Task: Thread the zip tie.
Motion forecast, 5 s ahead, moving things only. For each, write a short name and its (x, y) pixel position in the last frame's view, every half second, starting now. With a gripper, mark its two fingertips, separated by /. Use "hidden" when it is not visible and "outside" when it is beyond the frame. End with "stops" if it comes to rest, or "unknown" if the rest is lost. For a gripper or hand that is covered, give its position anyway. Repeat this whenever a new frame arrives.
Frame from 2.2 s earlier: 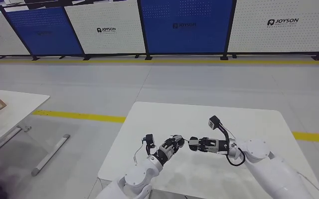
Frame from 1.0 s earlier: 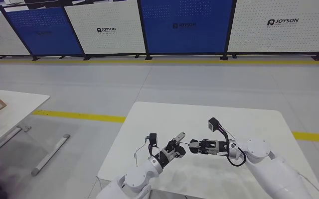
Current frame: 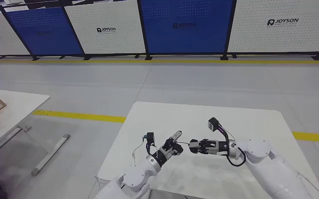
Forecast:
robot's left gripper: (180, 145)/(181, 130) (181, 146)/(180, 131) (181, 146)/(182, 132) (182, 145)/(182, 134) (182, 138)/(182, 138) (183, 140)/(183, 137) (183, 139)/(183, 139) (181, 140)/(181, 140) (180, 139)/(180, 139) (180, 139)/(180, 139) (182, 141)/(182, 141)
robot's right gripper: (188, 146)/(188, 146) (188, 146)/(188, 146) (188, 146)/(188, 146) (188, 146)/(188, 146) (188, 146)/(188, 146) (188, 146)/(188, 146) (187, 146)/(187, 146) (197, 139)/(197, 148) (200, 144)/(201, 153) (208, 144)/(206, 152) (219, 146)/(215, 153)

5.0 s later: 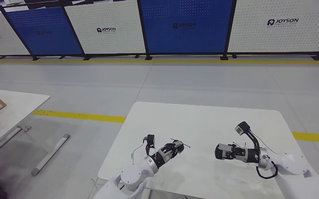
black zip tie: (180, 142) (177, 128) (178, 133) (176, 134) (173, 130) (170, 128) (175, 133) (183, 143) stops
robot's left gripper: (182, 141)/(182, 141) (179, 126)/(179, 126) (178, 126)/(178, 126) (180, 137)/(180, 137) (180, 137)/(180, 137) (172, 127)/(172, 127) (178, 131)/(178, 131) (185, 141)/(185, 141) stops
robot's right gripper: (219, 146)/(215, 153) (219, 146)/(215, 153) (219, 146)/(215, 153) (219, 146)/(215, 153) (219, 146)/(215, 153) (219, 146)/(215, 153) (219, 146)/(215, 153) (219, 146)/(215, 153) (219, 146)/(215, 153) (218, 151)/(219, 152) (219, 155)/(227, 152)

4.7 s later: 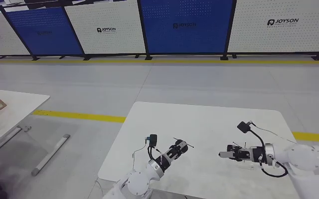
robot's right gripper: (220, 155)/(227, 152) (222, 152)/(230, 150) (230, 144)/(250, 146) (236, 136)/(260, 144) (235, 137)/(261, 145) (233, 140)/(261, 148) (231, 144)/(260, 150) (232, 146)/(261, 151) (235, 149)/(259, 152) (241, 151)/(253, 153) (239, 152)/(249, 153)

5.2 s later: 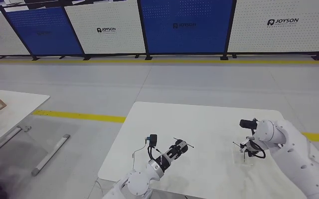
black zip tie: (184, 142) (184, 142) (184, 142) (184, 142) (184, 142) (184, 142) (184, 142) (184, 142) (184, 142) (186, 144) (190, 147)
black zip tie: (245, 152) (245, 152) (245, 152) (245, 152) (244, 151) (246, 148) (247, 146) (246, 142) (244, 141) stops
robot's left gripper: (186, 141)/(186, 141) (186, 141)/(186, 141) (186, 141)/(186, 141) (186, 141)/(186, 141) (186, 141)/(186, 141) (186, 141)/(186, 141) (186, 141)/(186, 141) (186, 141)/(186, 141) (186, 141)/(186, 141) (186, 141)/(187, 141) (195, 148)/(195, 148)
robot's right gripper: (239, 151)/(249, 153) (239, 153)/(247, 155) (239, 152)/(246, 154) (241, 153)/(245, 153) (243, 153)/(243, 153) (246, 148)/(246, 148) (246, 146)/(246, 146) (245, 144)/(245, 144) (240, 141)/(241, 141) stops

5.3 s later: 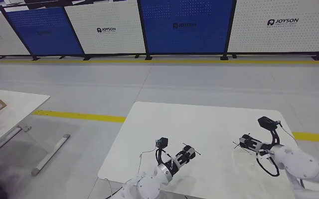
black zip tie: (242, 141) (228, 147) (227, 147) (218, 153) (220, 154) (221, 154) (220, 154) (215, 155) stops
robot's right gripper: (240, 140)/(240, 140) (226, 145)/(226, 145) (224, 145)/(224, 145) (215, 150)/(215, 150) (215, 150)/(215, 150) (219, 151)/(219, 151) (216, 151)/(216, 151) (213, 152)/(213, 152) stops

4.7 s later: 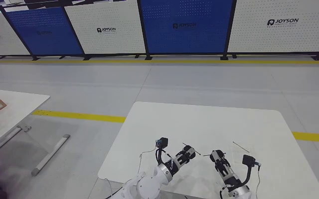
robot's right gripper: (212, 151)/(213, 151) (210, 150)/(211, 150) (212, 150)/(212, 150) (209, 150)/(209, 150) (208, 151)/(209, 151) (206, 151)/(206, 151) (206, 151)/(206, 151) (210, 150)/(210, 150) stops

